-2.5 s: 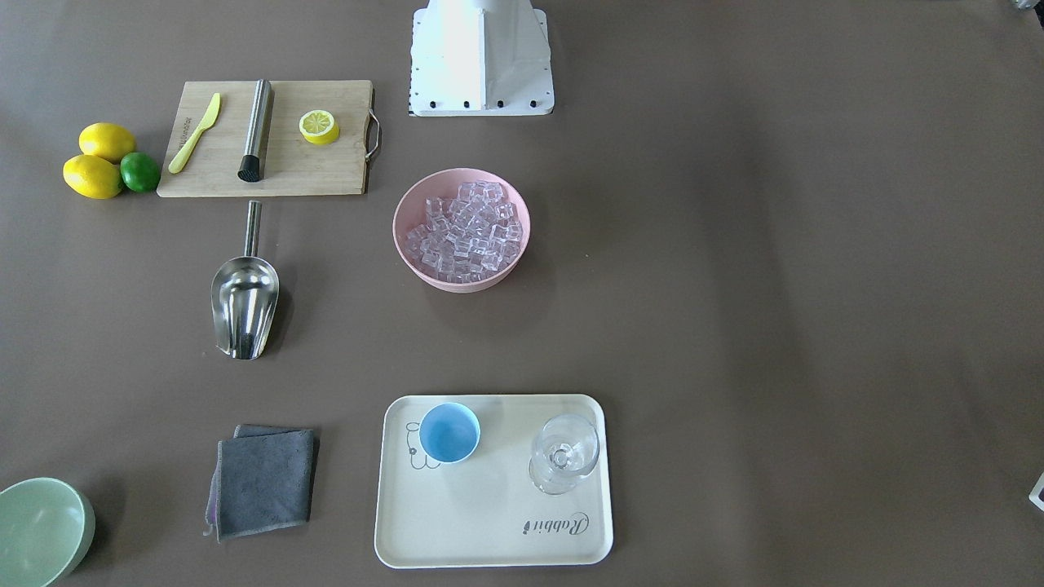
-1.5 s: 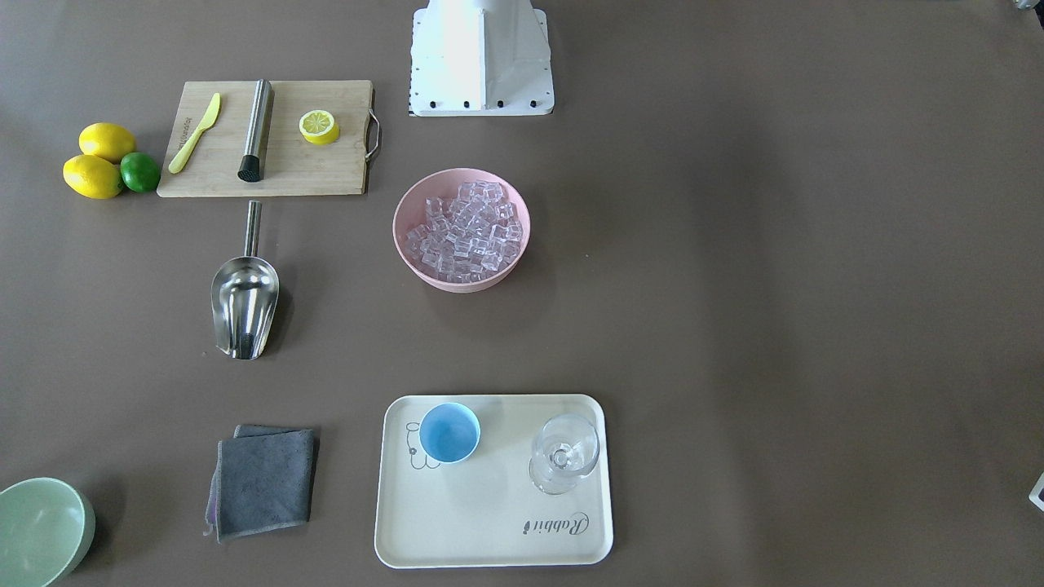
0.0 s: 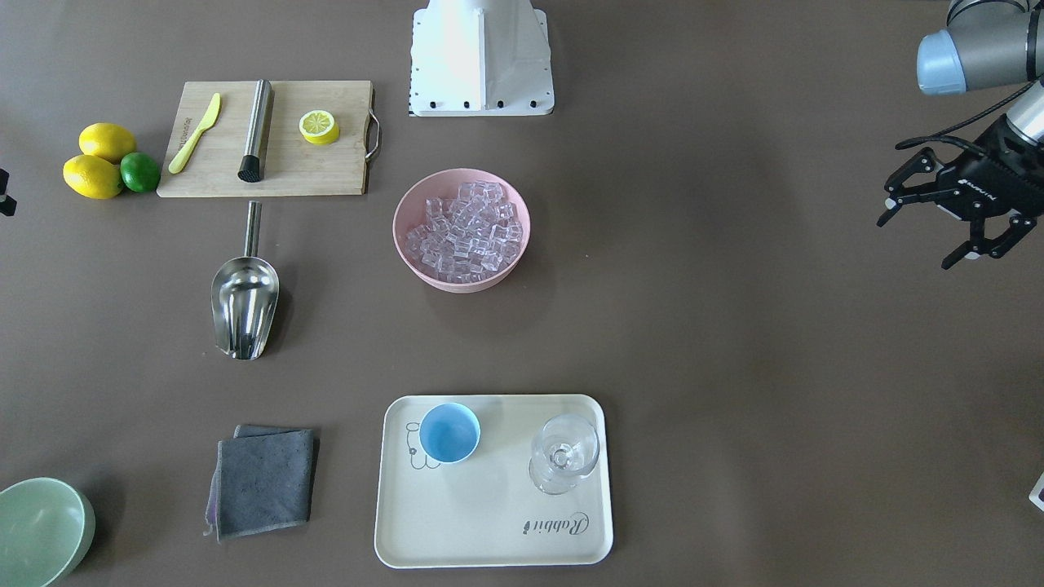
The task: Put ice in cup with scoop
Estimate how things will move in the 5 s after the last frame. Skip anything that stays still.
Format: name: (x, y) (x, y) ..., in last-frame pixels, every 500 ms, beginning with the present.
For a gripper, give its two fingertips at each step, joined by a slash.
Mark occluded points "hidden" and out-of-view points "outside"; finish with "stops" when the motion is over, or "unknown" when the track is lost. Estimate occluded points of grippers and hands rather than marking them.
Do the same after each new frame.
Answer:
metal scoop: (246, 290) (246, 290) (246, 290) (246, 290) (246, 290) (246, 290) (246, 290) (246, 290) (245, 290) (227, 287) (209, 283)
robot's left gripper: (938, 260)/(878, 223) (804, 251)/(762, 204) (739, 239)/(709, 187) (704, 232)/(680, 180) (654, 248)/(631, 199) (623, 250)/(603, 204) (621, 253)/(601, 207) (620, 255)/(600, 209) (609, 260)/(591, 214) (583, 259)/(569, 213) (574, 261)/(560, 215)
robot's right gripper: (13, 211)/outside (135, 224)/(65, 228) (226, 220)/(163, 220) (256, 219)/(195, 218) (281, 225)/(224, 226) (282, 228)/(226, 229) (279, 229)/(232, 229) (280, 232)/(233, 233) (281, 233)/(241, 234) (271, 227)/(258, 227) (261, 220)/(248, 221)

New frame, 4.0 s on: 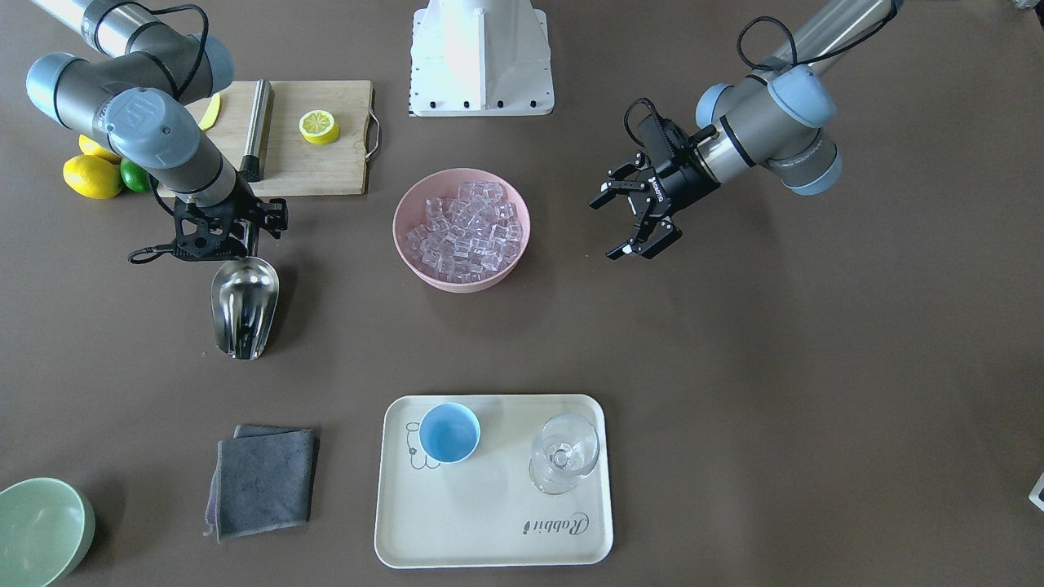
metal scoop: (246, 290) (228, 287) (210, 284) (196, 277) (222, 235) (254, 192) (306, 144) (342, 144) (376, 147) (404, 150) (414, 150)
robot's left gripper: (610, 259)/(592, 213) (584, 259)/(570, 213) (574, 260)/(561, 214) (568, 269)/(554, 223) (565, 268)/(552, 222) (560, 270)/(548, 224) (555, 270)/(543, 224) (554, 271)/(542, 225) (554, 271)/(542, 225) (552, 271)/(540, 225) (551, 279)/(537, 233)
robot's right gripper: (280, 234)/(240, 235) (271, 227)/(258, 228) (263, 220)/(250, 221) (208, 216)/(193, 219) (204, 184)/(189, 190) (207, 127)/(194, 136) (244, 76)/(232, 84) (297, 74)/(285, 82) (335, 75)/(324, 83) (342, 78)/(332, 87) (355, 79)/(345, 88)

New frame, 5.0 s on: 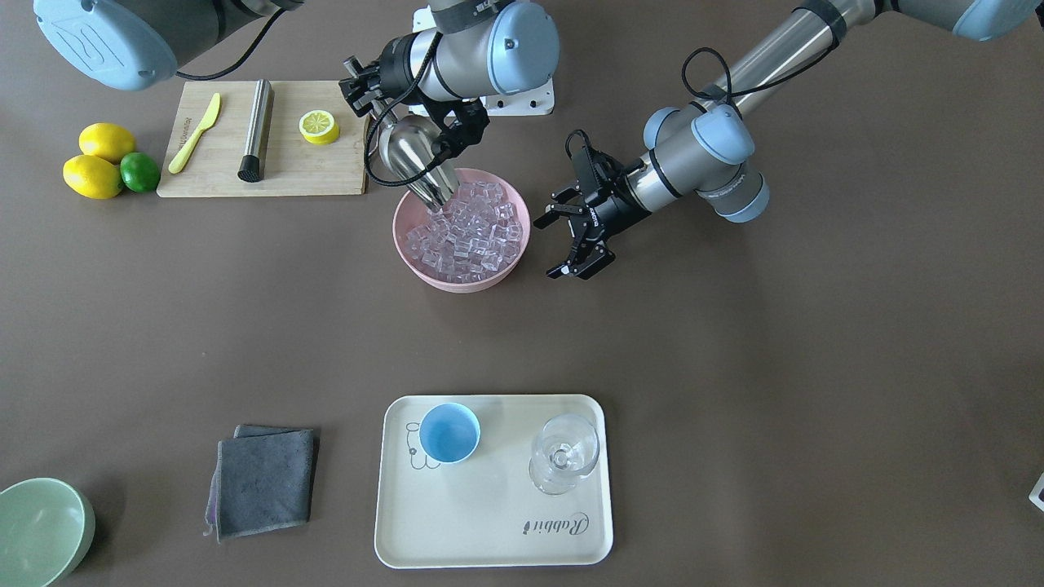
metal scoop: (414, 150) (421, 163) (428, 177) (433, 190) (428, 194) (422, 199) (418, 202) (418, 201) (419, 199) stops
robot's right gripper: (355, 80)/(345, 88) (367, 95)/(357, 103) (374, 114)/(365, 122) (379, 132)/(370, 141) (357, 145)/(349, 154) (351, 157)/(343, 166) (348, 168)/(341, 177) (349, 181)/(343, 191) (352, 175)/(346, 185) stops

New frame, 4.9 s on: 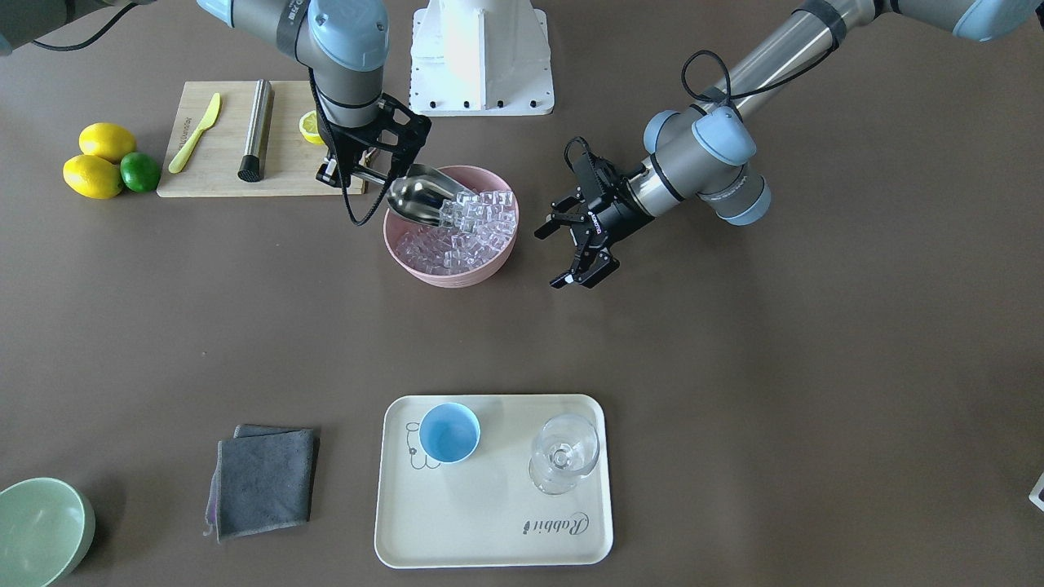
metal scoop: (418, 192) (418, 187) (418, 183) (416, 178) (412, 176) (404, 180) (393, 191) (381, 203) (377, 233) (377, 276) (393, 300)
clear ice cubes: (463, 212) (462, 207) (461, 202) (460, 198) (459, 194) (445, 196) (419, 204) (392, 212) (382, 242) (382, 287) (396, 313)
robot's right gripper: (350, 173)/(345, 183) (348, 170)/(342, 180) (346, 166)/(341, 176) (348, 162)/(342, 172) (348, 163)/(342, 174) (350, 171)/(343, 182) (352, 179)/(344, 189) (342, 179)/(333, 189) (326, 178)/(314, 187) (340, 208)/(327, 217) (374, 254)/(359, 261)

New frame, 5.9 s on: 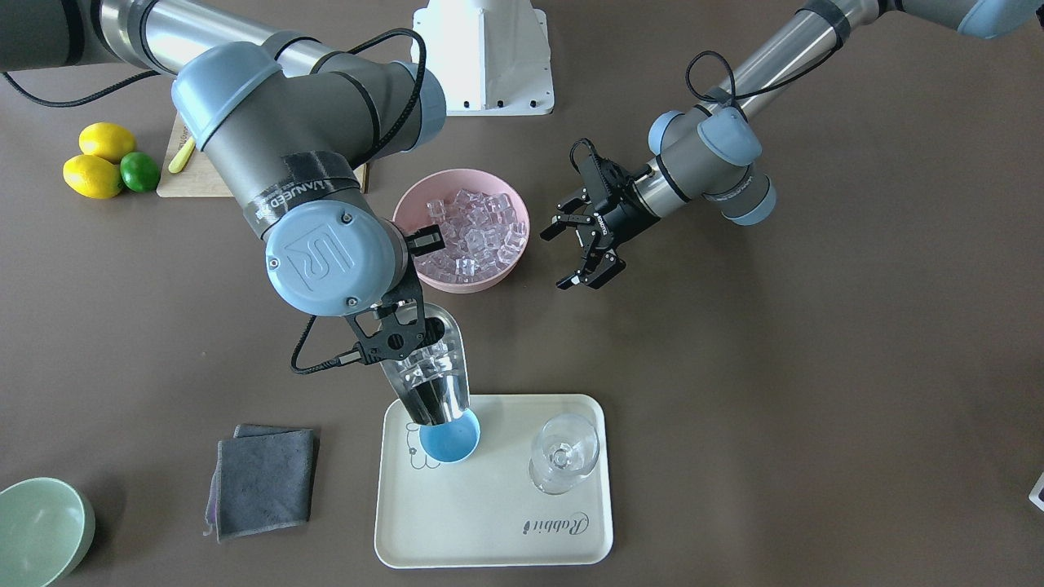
metal scoop: (423, 346) (424, 337) (426, 328) (428, 319) (430, 313) (433, 307) (434, 306) (433, 310) (431, 313) (415, 310) (360, 289)
clear ice cubes: (424, 362) (425, 358) (426, 354) (428, 351) (432, 351) (436, 350) (438, 353) (443, 385) (448, 417) (452, 440) (452, 440)
robot's right gripper: (402, 250)/(387, 255) (407, 231)/(391, 234) (410, 220)/(394, 223) (417, 216)/(401, 219) (423, 210)/(407, 212) (430, 201)/(414, 203) (433, 198)/(416, 200) (433, 201)/(417, 203) (434, 212)/(418, 214) (429, 210)/(413, 212) (377, 198)/(361, 202)

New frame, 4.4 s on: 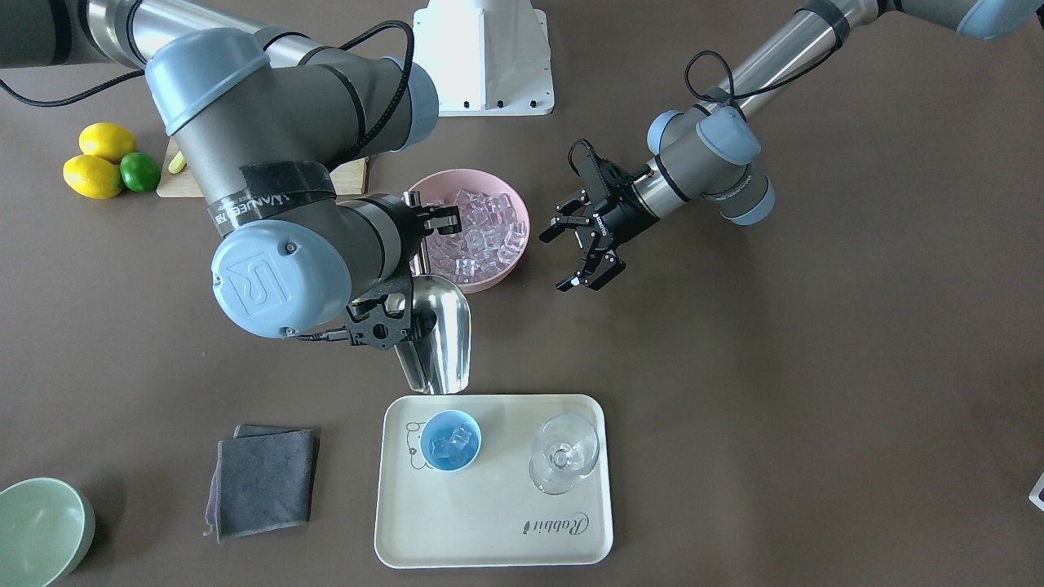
metal scoop: (431, 316) (375, 295) (298, 275) (191, 259) (198, 263) (217, 269) (225, 272) (232, 274) stops
robot's left gripper: (561, 292)/(543, 248) (558, 290)/(541, 246) (554, 289)/(537, 244) (549, 279)/(536, 233) (549, 272)/(537, 225) (557, 273)/(546, 226) (559, 274)/(548, 226) (558, 270)/(548, 222) stops
robot's right gripper: (433, 212)/(417, 215) (400, 202)/(385, 206) (286, 172)/(270, 175) (197, 171)/(180, 174) (217, 194)/(203, 194) (251, 198)/(238, 199) (258, 207)/(245, 207) (261, 212)/(249, 213) (262, 214)/(250, 214) (264, 215)/(251, 216) (285, 210)/(237, 212)

